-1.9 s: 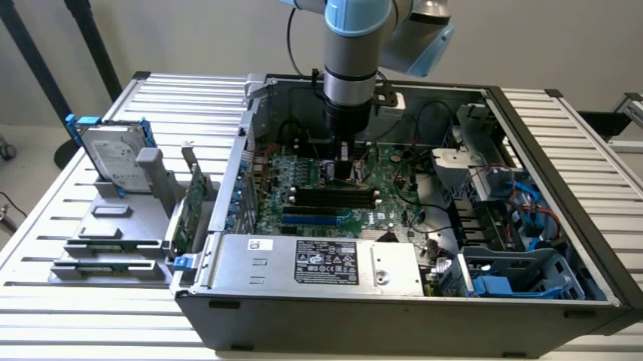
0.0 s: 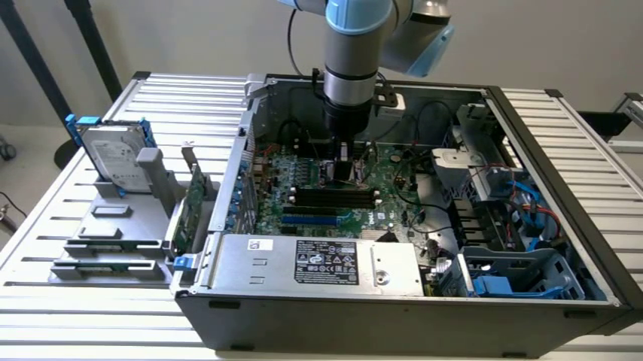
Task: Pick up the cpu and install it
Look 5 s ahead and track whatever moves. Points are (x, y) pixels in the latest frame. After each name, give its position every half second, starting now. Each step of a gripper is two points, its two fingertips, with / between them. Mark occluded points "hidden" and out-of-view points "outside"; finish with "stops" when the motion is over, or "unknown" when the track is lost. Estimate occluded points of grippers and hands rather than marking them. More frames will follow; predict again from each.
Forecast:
gripper: (339, 184)/(339, 164) (339, 184)/(339, 164) (339, 184)/(339, 164) (340, 182)/(339, 162) (340, 180)/(339, 160) (340, 178)/(340, 158) (338, 172)/(338, 161) (330, 168)/(330, 163) (321, 165)/(321, 164) stops

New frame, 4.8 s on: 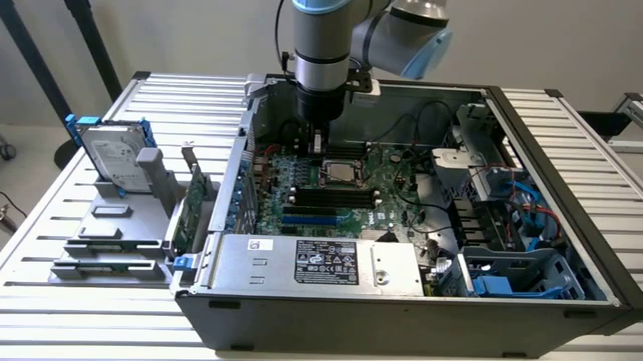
gripper: (317, 164)/(317, 164) (318, 164)/(318, 164) (318, 164)/(318, 164) (326, 164)/(326, 164) (339, 163)/(339, 163) (352, 157)/(352, 157) (366, 150)/(366, 150) (380, 147)/(380, 147) (391, 147)/(391, 147) (394, 149)/(394, 149) (393, 153)/(393, 152)

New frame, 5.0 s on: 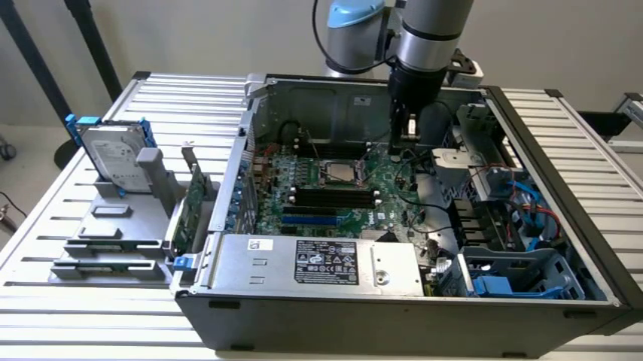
metal CPU socket retention frame: (369, 162) (369, 162) (369, 162) (367, 162) (364, 161) (360, 160) (356, 161) (353, 161) (350, 162) stops
gripper: (393, 153)/(393, 152) (392, 155)/(392, 155) (389, 156)/(389, 155) (381, 155)/(381, 155) (375, 154)/(375, 154) (369, 154)/(368, 153) (364, 154)/(364, 153) (358, 154)/(358, 153) (351, 154)/(351, 154) (344, 154)/(344, 154) (339, 156)/(339, 156)

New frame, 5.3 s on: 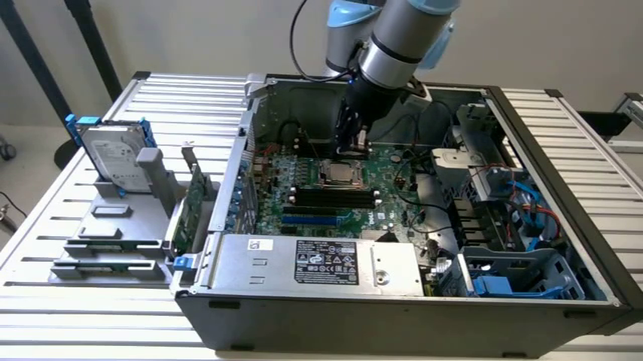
gripper: (335, 158)/(335, 158) (329, 161)/(329, 161) (326, 166)/(326, 166) (323, 168)/(323, 168) (322, 171)/(322, 170) (322, 172)/(322, 171) (321, 173)/(321, 172) (321, 172)/(321, 172) (319, 170)/(319, 170) (314, 168)/(314, 168) (307, 166)/(307, 166)

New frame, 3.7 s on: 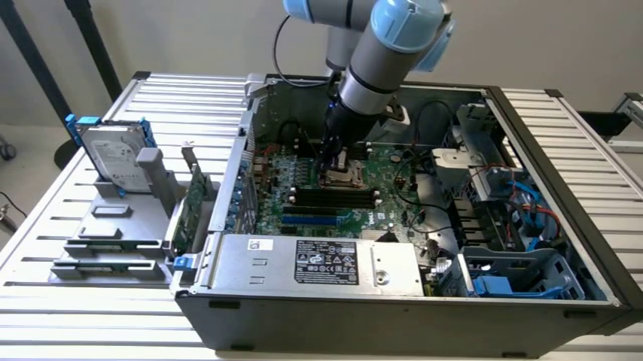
gripper: (321, 171)/(321, 171) (318, 169)/(318, 169) (311, 167)/(311, 167) (304, 166)/(304, 165) (304, 166)/(304, 165) (304, 166)/(304, 165) (304, 166)/(304, 165) (299, 166)/(299, 165) (296, 164)/(296, 164) stops

